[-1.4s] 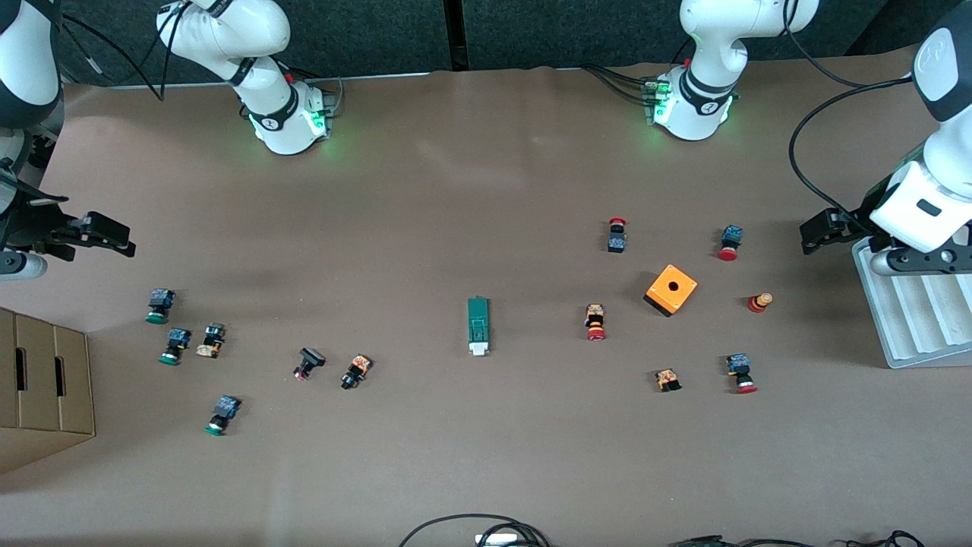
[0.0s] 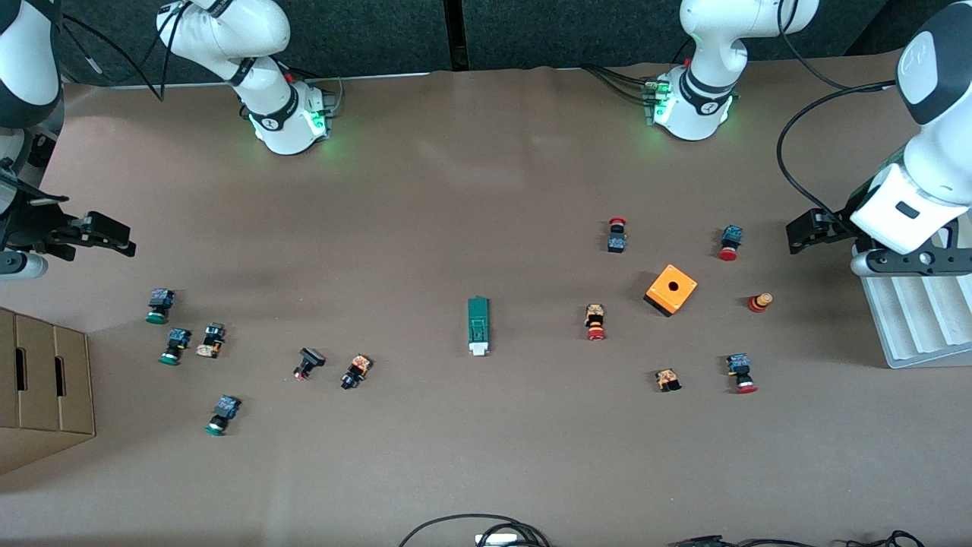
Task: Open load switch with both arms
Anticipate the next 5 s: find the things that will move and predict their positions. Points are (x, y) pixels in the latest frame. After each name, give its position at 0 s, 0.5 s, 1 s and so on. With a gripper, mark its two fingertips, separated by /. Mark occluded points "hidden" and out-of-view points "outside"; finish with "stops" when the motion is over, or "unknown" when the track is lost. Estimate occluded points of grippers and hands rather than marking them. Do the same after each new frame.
robot's left gripper: (794, 249)/(855, 248) (758, 244)/(818, 240) (681, 232)/(738, 220) (594, 220)/(647, 207) (543, 220)/(593, 208) (490, 247)/(537, 237) (469, 264)/(512, 255) (460, 284)/(502, 280) (463, 297)/(503, 295) (458, 305)/(496, 303) (458, 309)/(495, 308)
robot's right gripper: (76, 257)/(131, 253) (73, 257)/(129, 253) (70, 258)/(126, 255) (72, 260)/(127, 258) (82, 262)/(136, 259) (93, 267)/(146, 264) (123, 300)/(168, 301) (195, 313)/(235, 330) (271, 311)/(304, 343) (367, 317)/(387, 359) (432, 325)/(443, 368)

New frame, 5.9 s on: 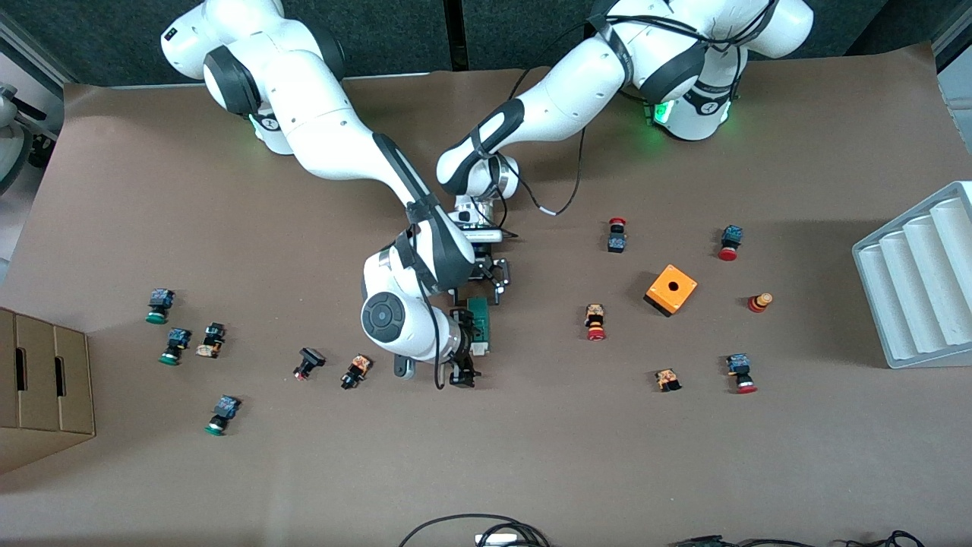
robot's right gripper: (477, 335)/(477, 374) (478, 336)/(477, 371) (483, 334)/(483, 363) (485, 336)/(485, 358) (485, 337)/(485, 355) (484, 337)/(484, 353) (483, 337)/(483, 353) (482, 335)/(482, 352) (482, 331)/(482, 347) (484, 321)/(485, 337) (483, 317)/(483, 334)

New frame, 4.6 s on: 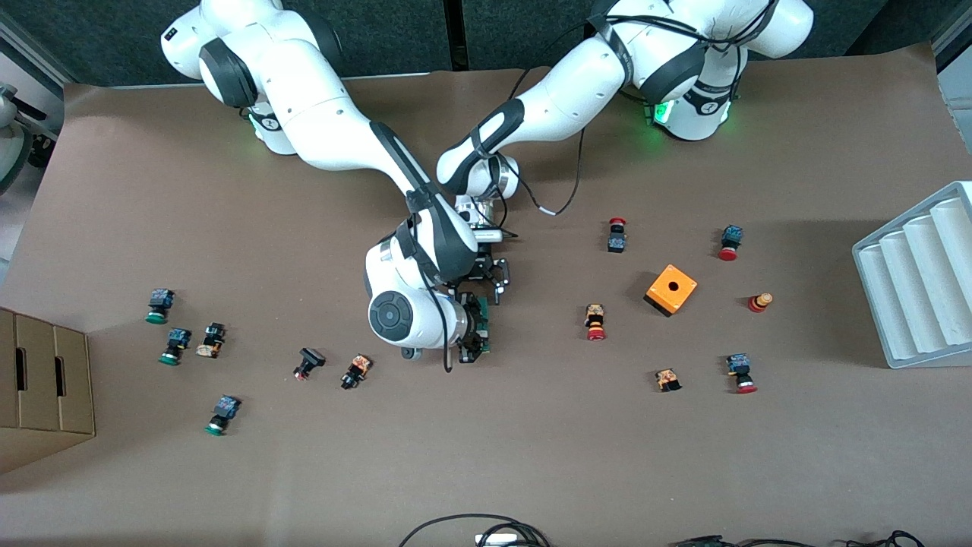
white lever of green load switch: (478, 334) (478, 329) (478, 324) (477, 318) (477, 314) stops
robot's right gripper: (484, 320)/(485, 337) (482, 316)/(483, 332) (482, 309)/(483, 325) (481, 304)/(482, 320) (481, 297)/(482, 313) stops

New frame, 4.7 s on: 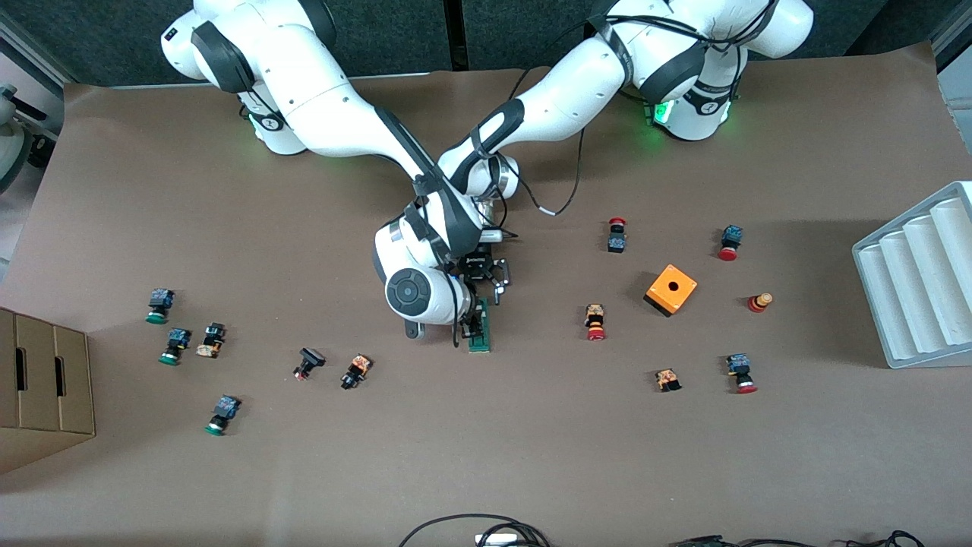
robot's left gripper: (458, 309)/(495, 308) (458, 309)/(495, 308) (458, 309)/(495, 308) (457, 309)/(495, 308) (458, 309)/(494, 308) (458, 311)/(494, 310) (455, 311)/(493, 308) (453, 301)/(491, 298) (451, 286)/(486, 287) (464, 276)/(498, 289) (505, 269)/(543, 290)
robot's right gripper: (477, 303)/(478, 311) (476, 302)/(477, 311) (472, 290)/(476, 322) (418, 290)/(434, 333) (312, 270)/(343, 307) (218, 270)/(260, 291) (131, 265)/(181, 272) (81, 264)/(138, 262) (70, 271)/(129, 266) stops

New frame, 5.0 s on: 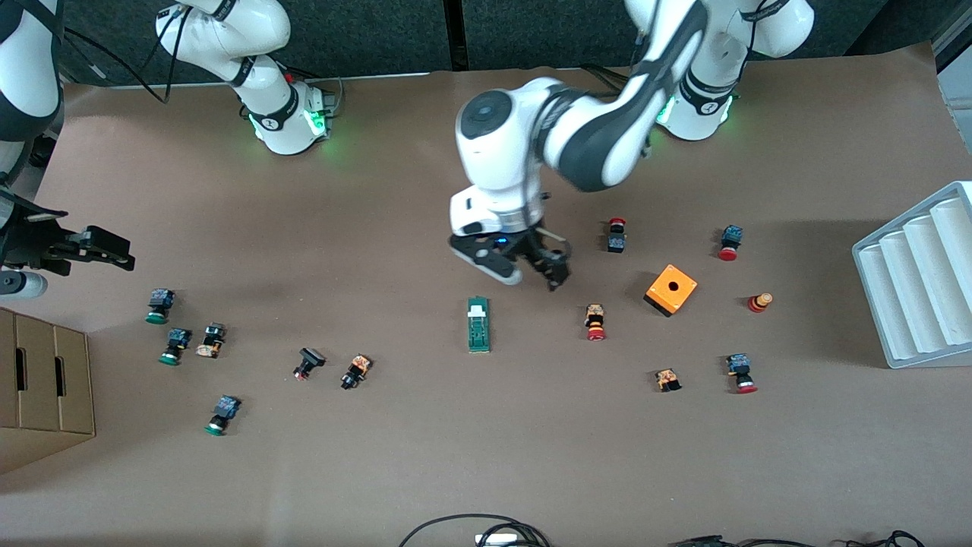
robot's left gripper: (511, 267)/(550, 288) (598, 243)/(651, 264) (695, 262)/(758, 277) (756, 269)/(823, 281) (745, 262)/(810, 275) (736, 260)/(801, 274) (737, 258)/(802, 273) (735, 255)/(799, 272) (738, 256)/(801, 273) (751, 259)/(814, 275) (779, 271)/(841, 277)

